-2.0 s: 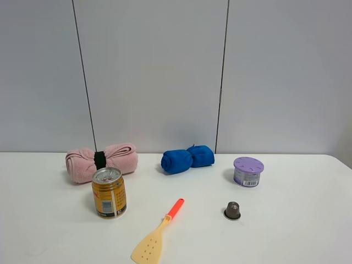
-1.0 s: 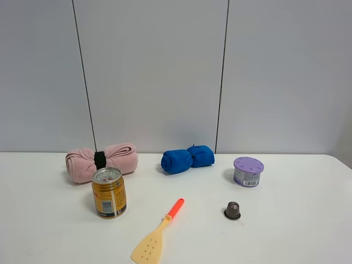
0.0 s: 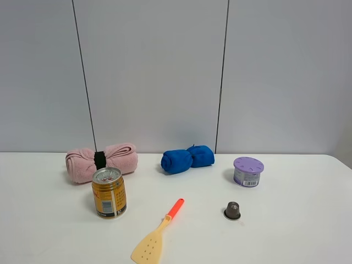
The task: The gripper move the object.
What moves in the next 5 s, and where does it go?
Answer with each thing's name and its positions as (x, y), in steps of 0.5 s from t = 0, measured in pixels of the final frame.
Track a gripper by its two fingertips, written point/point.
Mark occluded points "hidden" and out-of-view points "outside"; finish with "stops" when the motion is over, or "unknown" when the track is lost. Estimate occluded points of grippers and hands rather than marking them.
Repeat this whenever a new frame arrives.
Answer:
purple-lidded round container: (249, 172) (249, 172) (249, 172) (249, 172) (249, 172) (249, 172) (249, 172) (248, 172) (245, 166) (212, 101) (91, 112)
black robot gripper: outside outside outside (261, 132)/(307, 126) (240, 159)/(279, 150) (233, 163)/(270, 154) (227, 169)/(263, 162) (226, 181)/(261, 174) (229, 173)/(256, 168) (195, 112)/(222, 107) (73, 134)/(97, 121)

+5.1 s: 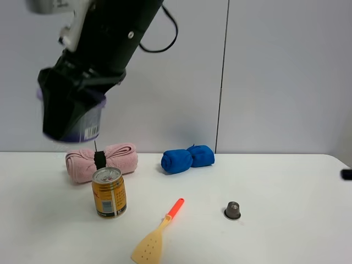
purple-lidded round container: (72, 114) (63, 211) (69, 227) (74, 225) (77, 230) (80, 236) stops
black robot gripper: (54, 137)/(77, 124) (55, 239)/(74, 213) (61, 254)/(78, 227) (58, 225)/(78, 197) (46, 173)/(76, 142) (34, 121)/(73, 87) outside outside outside outside outside

